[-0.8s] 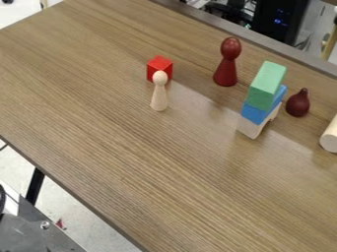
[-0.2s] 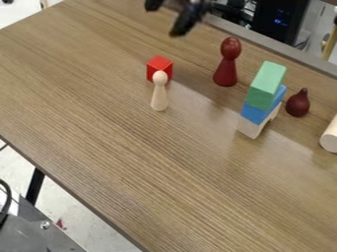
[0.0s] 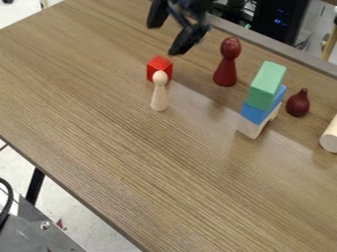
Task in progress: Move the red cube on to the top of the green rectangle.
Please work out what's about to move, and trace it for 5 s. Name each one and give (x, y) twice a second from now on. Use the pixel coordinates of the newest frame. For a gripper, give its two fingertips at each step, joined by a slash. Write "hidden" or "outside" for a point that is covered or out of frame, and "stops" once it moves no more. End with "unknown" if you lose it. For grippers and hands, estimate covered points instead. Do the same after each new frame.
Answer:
red cube: (160, 69) (160, 69) (160, 69) (160, 69) (160, 69) (159, 61) (159, 47) (167, 34) (212, 24) (257, 14) (266, 27)
black robot gripper: (151, 27)/(173, 54) (136, 35)/(159, 59) (137, 38)/(163, 60) (140, 44)/(167, 63) (143, 49)/(171, 67) (146, 47)/(172, 62) (148, 38)/(171, 53) (158, 29)/(179, 43) (203, 18)/(224, 32) (247, 6)/(268, 21) (256, 20)/(277, 36)

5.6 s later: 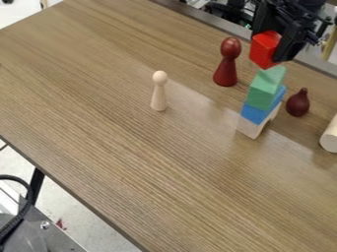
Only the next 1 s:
red cube: (266, 50) (267, 60) (267, 64)
black robot gripper: (255, 45)/(276, 61) (256, 55)/(276, 72) (254, 55)/(280, 77)

